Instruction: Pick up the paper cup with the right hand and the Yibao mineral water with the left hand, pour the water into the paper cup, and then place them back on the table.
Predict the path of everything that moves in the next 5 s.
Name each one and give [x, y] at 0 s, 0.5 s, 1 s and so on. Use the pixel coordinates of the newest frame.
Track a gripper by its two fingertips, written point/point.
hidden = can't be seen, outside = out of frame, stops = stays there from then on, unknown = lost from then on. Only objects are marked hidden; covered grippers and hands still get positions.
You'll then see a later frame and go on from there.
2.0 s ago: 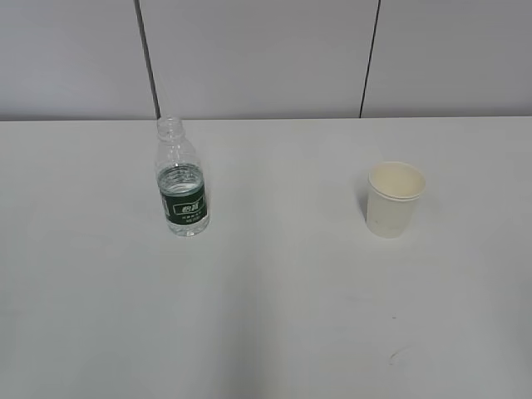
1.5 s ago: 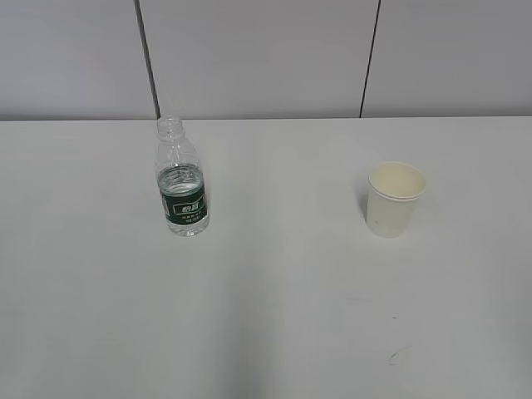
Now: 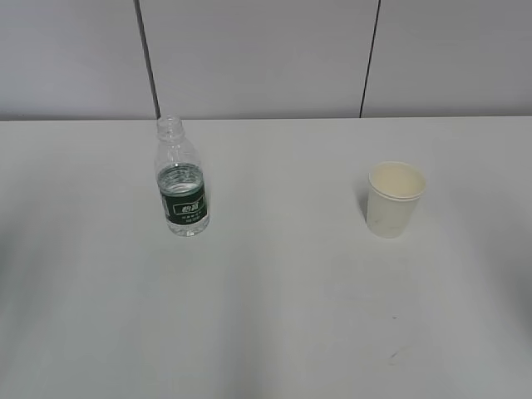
white paper cup: [394, 199] [394, 199] [394, 199] [394, 199] [394, 199] [394, 199] [395, 199] [394, 198] [392, 197] [387, 194] [384, 190]
robot's left gripper: outside outside [17, 129]/[45, 134] [21, 136]/[49, 141] [21, 136]/[49, 141] [21, 136]/[49, 141] [20, 128]/[48, 132] stops
robot's right gripper: outside outside [480, 170]/[530, 158] [420, 197]/[458, 190] [425, 205]/[464, 203] [416, 192]/[459, 187] [397, 213]/[436, 207] [385, 210]/[421, 202] [377, 212]/[412, 204] [366, 205]/[399, 196] [366, 207]/[398, 198]

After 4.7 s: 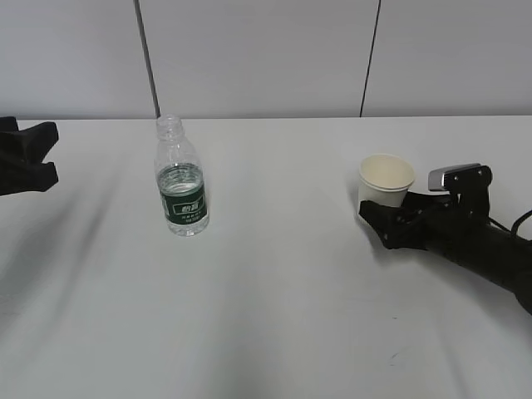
white paper cup: [384, 191] [384, 189] [376, 186] [372, 183] [370, 182] [369, 180] [367, 179] stops
robot's left gripper: [20, 126]/[48, 131] [20, 126]/[48, 131] [20, 126]/[48, 131] [20, 126]/[48, 131] [20, 126]/[48, 131] [20, 126]/[48, 131] [42, 133]/[69, 143] [53, 140]/[79, 150] [76, 156]/[109, 169] [116, 176]/[149, 195] [158, 178]/[189, 195]
robot's right gripper: [365, 209]/[398, 200] [365, 204]/[397, 195] [360, 196]/[392, 186] [355, 200]/[385, 189] [352, 194]/[381, 182] [351, 190]/[379, 178] [353, 189]/[377, 178] [354, 188]/[376, 178] [354, 188]/[376, 178] [353, 189]/[374, 179] [351, 191]/[372, 180]

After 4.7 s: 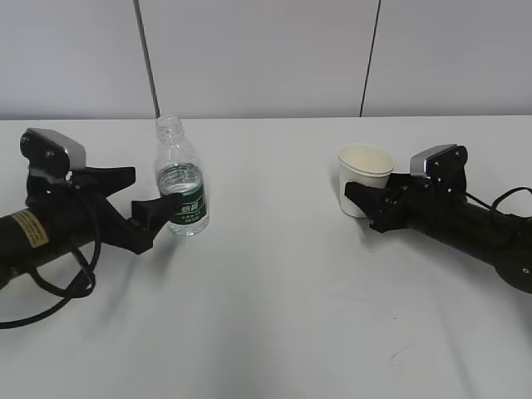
clear water bottle with green label: [181, 180] [180, 179] [177, 177] [176, 176] [175, 169] [175, 162] [174, 155] [163, 151] [175, 150] stops
white paper cup: [364, 180] [364, 181] [364, 181] [360, 184] [331, 194] [302, 203] [273, 213] [272, 215] [268, 215] [264, 214] [249, 220]
robot's left gripper: [141, 181]/[172, 200] [172, 178]/[202, 195] [180, 180]/[202, 192] [181, 181]/[201, 191] [188, 183]/[207, 195] [186, 176]/[205, 189] [175, 158]/[193, 176] [159, 153]/[175, 176] [174, 144]/[186, 171] [174, 137]/[183, 165] [172, 139]/[176, 165]
robot's right gripper: [352, 191]/[372, 180] [352, 191]/[372, 180] [351, 191]/[372, 180] [348, 194]/[368, 183] [334, 206]/[350, 193] [296, 225]/[309, 207] [268, 226]/[279, 207] [267, 227]/[278, 209] [264, 228]/[274, 209] [261, 226]/[269, 208] [246, 232]/[254, 213]

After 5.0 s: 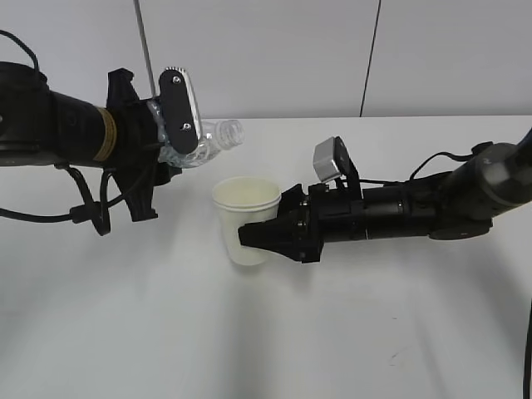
clear water bottle with green label: [175, 147] [173, 147] [169, 147] stops
robot's left gripper: [171, 139]/[176, 165] [170, 138]/[173, 164] [166, 137]/[167, 163] [164, 134]/[163, 161] [165, 133]/[163, 159] [165, 132]/[162, 158] [167, 131]/[162, 157] [163, 129]/[159, 154] stops

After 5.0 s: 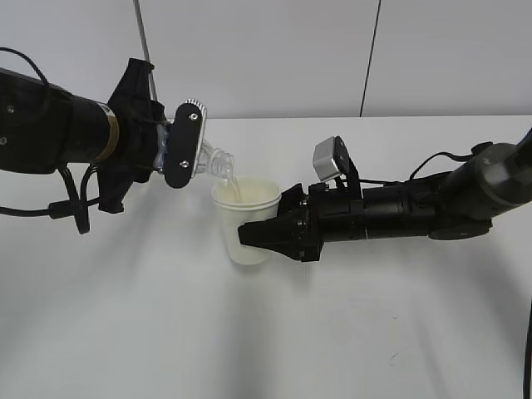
clear water bottle with green label: [165, 147] [163, 146] [168, 148] [167, 148] [168, 146] [171, 145] [172, 142] [161, 137] [145, 121] [136, 120] [134, 133]
white paper cup: [247, 220] [247, 220] [247, 221] [247, 221] [247, 221] [248, 221] [252, 214] [259, 198] [267, 181] [286, 167] [301, 154]
robot's left gripper: [163, 127]/[158, 153] [162, 126]/[156, 152] [165, 126]/[159, 152] [164, 126]/[158, 151] [163, 125]/[158, 151] [163, 128]/[163, 154] [162, 134]/[173, 158] [156, 140]/[173, 159] [143, 127]/[162, 138] [140, 130]/[157, 136] [141, 138]/[157, 143]
robot's right gripper: [246, 232]/[253, 212] [246, 232]/[253, 212] [246, 232]/[253, 212] [246, 232]/[253, 213] [246, 232]/[253, 213] [246, 233]/[254, 214] [248, 225]/[258, 208] [253, 206]/[266, 192] [259, 190]/[275, 178] [279, 173]/[296, 164] [292, 161]/[311, 152]

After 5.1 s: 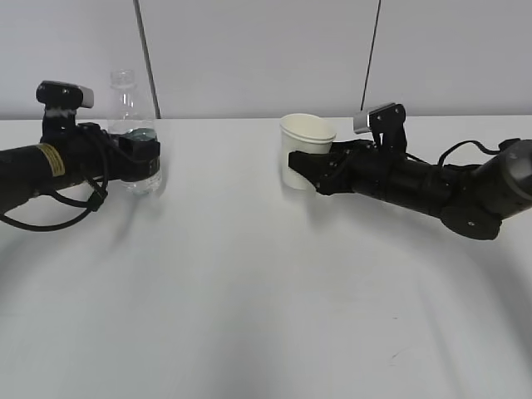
white paper cup: [305, 151] [314, 147] [321, 142] [336, 142] [344, 144] [349, 150] stops
robot's right gripper: [295, 160]/[314, 151] [302, 154]/[323, 147] [307, 149]/[328, 142] [324, 149]/[347, 144] [332, 147]/[356, 143] [337, 153]/[362, 150] [336, 157]/[361, 153] [332, 165]/[366, 159] [331, 168]/[365, 163] [340, 175]/[374, 170] [350, 169]/[385, 164]

